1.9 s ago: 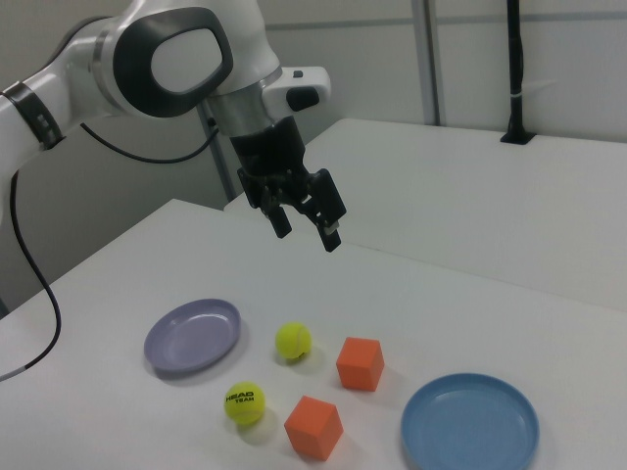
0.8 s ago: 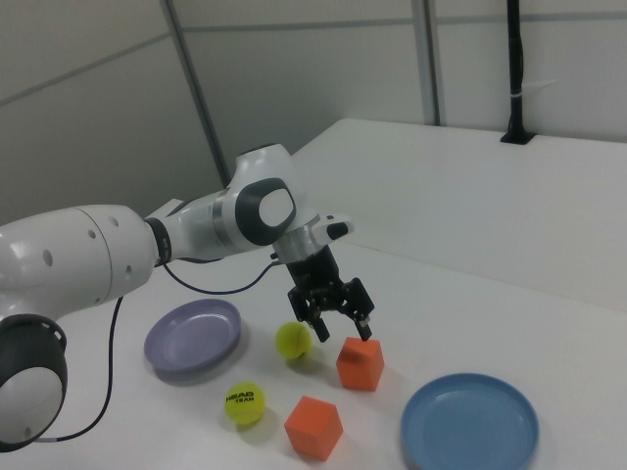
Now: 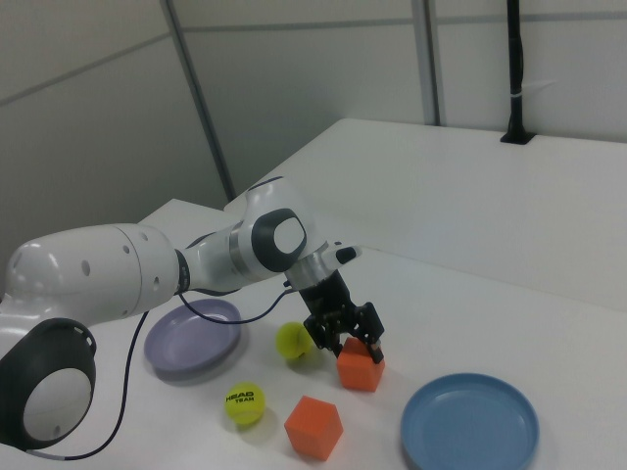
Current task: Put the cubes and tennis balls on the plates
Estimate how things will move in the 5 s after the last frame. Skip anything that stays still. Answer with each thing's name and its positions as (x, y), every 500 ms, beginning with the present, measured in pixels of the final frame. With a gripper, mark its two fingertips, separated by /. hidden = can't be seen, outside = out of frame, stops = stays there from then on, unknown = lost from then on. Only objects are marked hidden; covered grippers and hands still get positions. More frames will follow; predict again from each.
orange cube: (361, 364) (396, 380) (432, 395) (468, 410) (469, 415) stops
plain yellow tennis ball: (293, 341) (293, 341) (293, 341) (293, 341) (293, 341) (293, 341) (293, 341) (293, 341) (295, 340) (297, 339) (279, 335)
gripper: (378, 361)/(346, 365) (383, 342)/(358, 345) (475, 376)/(445, 375) (487, 409)/(453, 406) (479, 380)/(435, 378) (381, 300)/(343, 303) (307, 308)/(273, 315) (290, 329)/(255, 340) (305, 335)/(271, 348) (316, 338)/(291, 348) (309, 315)/(286, 324)

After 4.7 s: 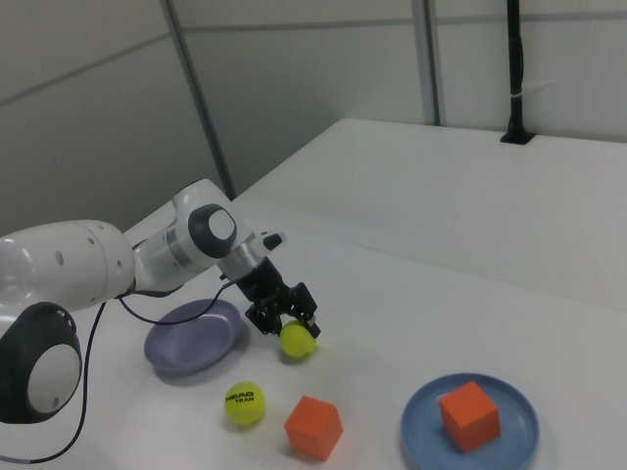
plain yellow tennis ball: (298, 339) (265, 332) (232, 326) (211, 325) (206, 332) (206, 336) (207, 338) stops
yellow tennis ball with black logo: (245, 403) (245, 403) (245, 403) (245, 403) (245, 403) (245, 403) (246, 403) (247, 398) (242, 342) (228, 318) (204, 327)
gripper: (315, 337)/(292, 346) (282, 302)/(259, 311) (222, 299)/(201, 309) (223, 301)/(193, 314) (248, 303)/(216, 322) (250, 372)/(212, 395) (255, 389)/(216, 410) (260, 397)/(229, 414) (263, 366)/(237, 380) (230, 289)/(208, 302) (193, 306)/(172, 318)

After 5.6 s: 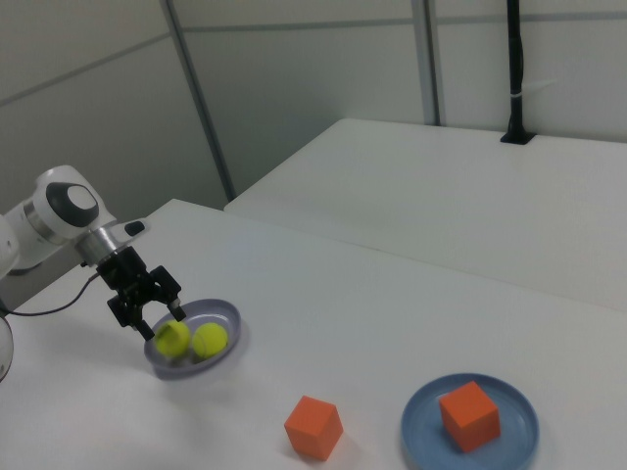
orange cube: (469, 417) (469, 417) (469, 417) (469, 417) (469, 417) (469, 417) (471, 418) (475, 420) (472, 417) (466, 411) (460, 406)
yellow tennis ball with black logo: (172, 339) (167, 331) stops
orange cube: (313, 428) (313, 428) (317, 428) (324, 429) (331, 430) (349, 390) (381, 372) (419, 379) (424, 368) (411, 347) (412, 337)
blue plate: (470, 427) (470, 427) (470, 427) (470, 427) (470, 427) (470, 427) (472, 428) (475, 430) (478, 433) (481, 437) (483, 440)
gripper: (181, 320)/(152, 337) (199, 299)/(169, 315) (293, 350)/(256, 364) (324, 412)/(285, 424) (347, 438)/(311, 449) (356, 400)/(329, 408) (425, 377)/(396, 382) (449, 398)/(418, 403) (435, 387)/(405, 393) (432, 390)/(402, 396) (414, 338)/(385, 342)

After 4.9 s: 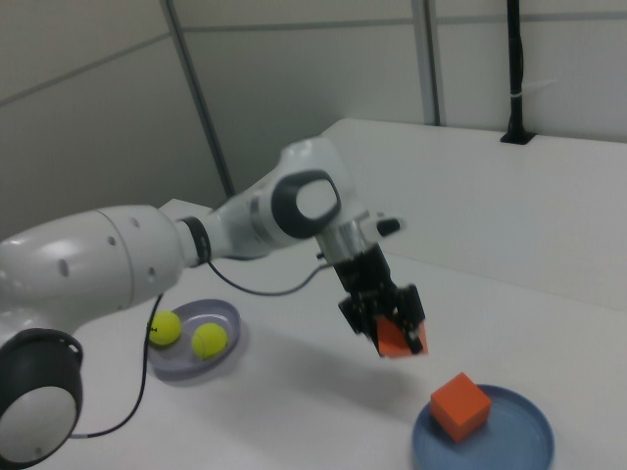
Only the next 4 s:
orange cube: (401, 331) (455, 359) (474, 394) (484, 430) (490, 453) stops
gripper: (416, 353)/(387, 355) (460, 359)/(430, 360) (496, 439)/(464, 438) (510, 437)/(464, 439) (488, 355)/(442, 355) (365, 257)/(326, 253) (280, 272)/(244, 259) (264, 280)/(233, 264) (280, 259)/(246, 245)

